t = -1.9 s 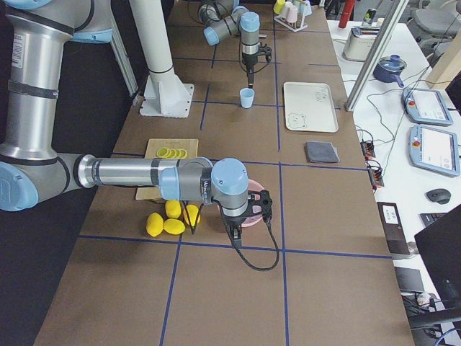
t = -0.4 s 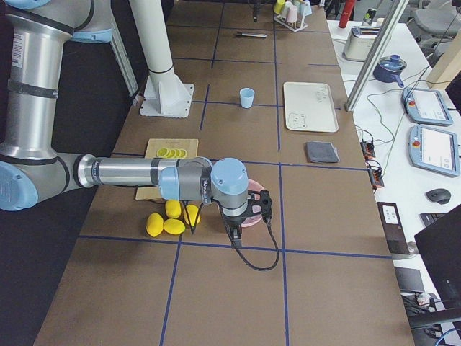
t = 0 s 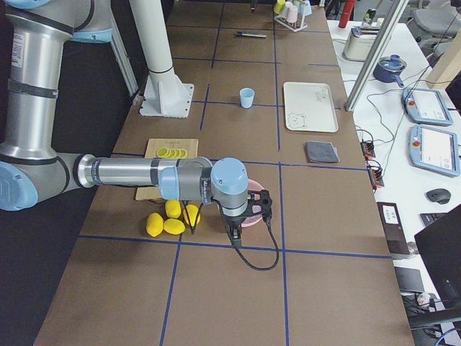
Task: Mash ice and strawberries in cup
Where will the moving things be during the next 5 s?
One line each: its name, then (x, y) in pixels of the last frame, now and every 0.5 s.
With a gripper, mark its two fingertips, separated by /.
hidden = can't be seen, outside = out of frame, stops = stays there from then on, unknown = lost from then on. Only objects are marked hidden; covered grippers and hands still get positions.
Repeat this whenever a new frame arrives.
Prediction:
metal muddler with black tip: (251, 35) (251, 35) (251, 35) (251, 35) (251, 35) (252, 35) (254, 34) (256, 36) (260, 41) (263, 47) (260, 52)
robot's left gripper: (255, 8)/(252, 14) (256, 10)/(255, 17) (260, 26)/(259, 33) (261, 31)/(261, 38) (260, 33)/(259, 40) (259, 36)/(259, 40) (260, 38)/(260, 40) (268, 36)/(267, 37) (277, 40)/(274, 41) (275, 42)/(271, 42) (267, 41)/(262, 42)

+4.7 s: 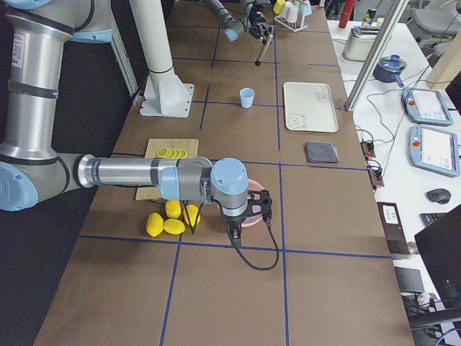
metal muddler with black tip: (264, 49) (257, 55) (250, 61) (243, 66) (243, 72) (244, 78) (244, 82) (245, 81) (247, 78) (249, 76) (253, 74)
robot's left gripper: (271, 44)/(266, 45) (263, 39)/(257, 40) (246, 49)/(241, 51) (246, 59)/(241, 61) (246, 65)/(241, 67) (246, 70)/(240, 72) (247, 74)/(241, 76) (247, 77)/(242, 79) (248, 72)/(243, 74) (252, 62)/(247, 65) (256, 64)/(251, 66)

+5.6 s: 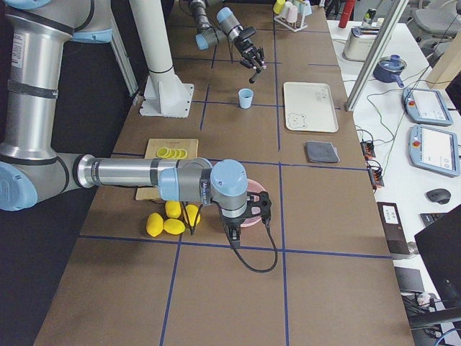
metal muddler with black tip: (257, 73) (260, 65) (263, 53) (265, 30) (262, 17) (259, 20) (256, 24) (253, 28) (252, 30) stops
robot's left gripper: (264, 71)/(260, 74) (268, 71)/(265, 75) (270, 56)/(267, 60) (275, 34)/(272, 37) (272, 19)/(270, 23) (265, 23)/(264, 26) (261, 27)/(261, 30) (260, 30)/(260, 32) (259, 32)/(259, 35) (260, 29)/(259, 37) (259, 17)/(258, 24)

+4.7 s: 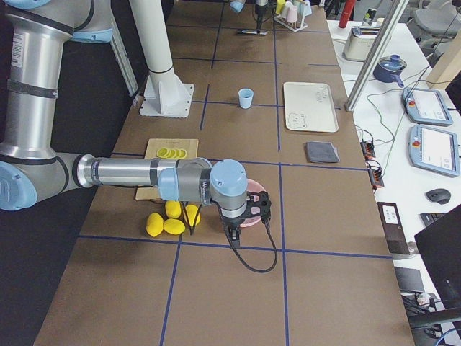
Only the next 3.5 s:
robot's left gripper: (259, 27)/(258, 34) (260, 4)/(258, 11) outside outside stops

